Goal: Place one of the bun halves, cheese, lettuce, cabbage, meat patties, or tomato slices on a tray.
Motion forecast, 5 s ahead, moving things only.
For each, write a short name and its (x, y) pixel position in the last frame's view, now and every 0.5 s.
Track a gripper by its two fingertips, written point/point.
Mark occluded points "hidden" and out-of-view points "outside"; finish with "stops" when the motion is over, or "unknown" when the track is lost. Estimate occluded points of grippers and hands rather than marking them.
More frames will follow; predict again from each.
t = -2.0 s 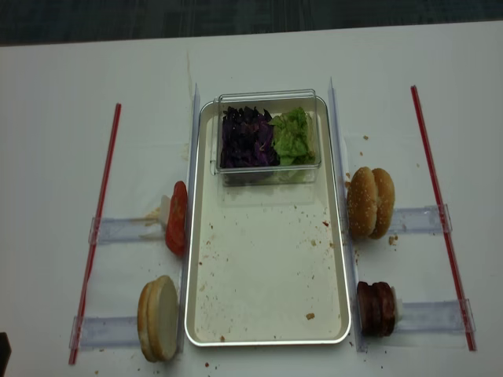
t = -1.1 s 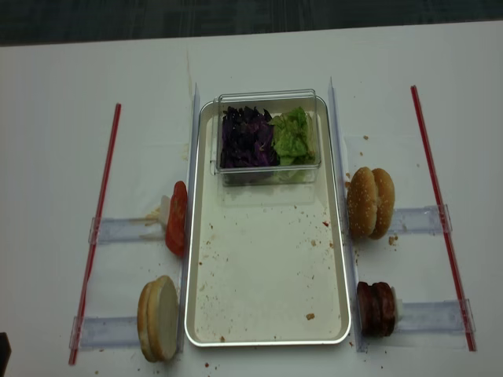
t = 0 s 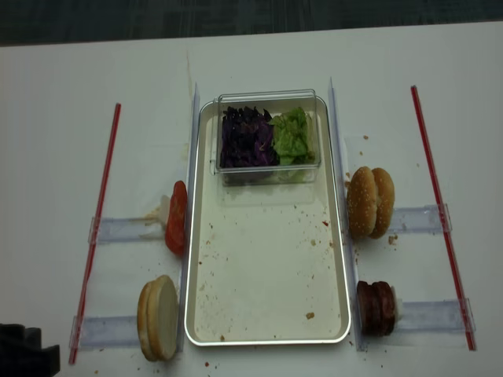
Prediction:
plain bun half: (163, 318) (163, 318) (163, 318) (163, 318) (163, 318) (163, 318) (163, 319) (164, 319) (165, 318) (166, 311) (189, 286)
robot's left gripper: outside outside/(5, 353) (9, 334)/(41, 330) (50, 310)/(80, 308) (120, 297)/(149, 297) (137, 303)/(165, 301) (150, 316)/(178, 316) (146, 314)/(174, 313) (154, 311)/(169, 310) (158, 309)/(166, 309) (174, 271)/(182, 271)

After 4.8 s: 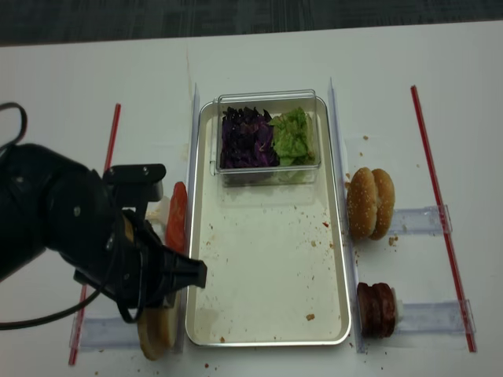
plain bun half: (168, 304) (211, 267) (255, 229) (274, 211) (268, 226) (271, 246) (270, 254) (268, 255) (272, 259) stops
robot's left gripper: (165, 294)/(173, 293) (187, 253)/(195, 253) (254, 226)/(262, 225) (322, 196)/(329, 195) (280, 226)/(286, 224) (285, 251)/(290, 250) (279, 252)/(285, 250) (268, 256)/(297, 245) (259, 245)/(289, 233) (264, 225)/(294, 214) (265, 206)/(299, 196)

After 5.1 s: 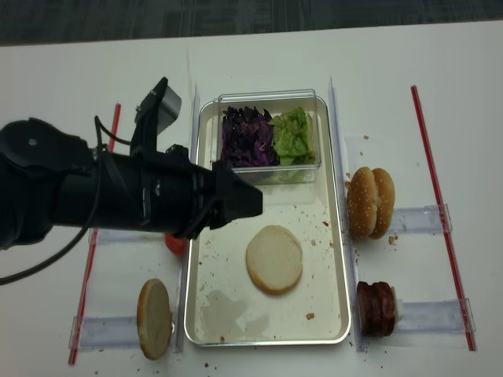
robot's left gripper: (253, 218)/(288, 211) (192, 251)/(230, 249) (136, 260)/(177, 264) (102, 248)/(145, 255) (18, 239)/(63, 234) outside/(39, 251) outside/(20, 315) outside outside outside outside

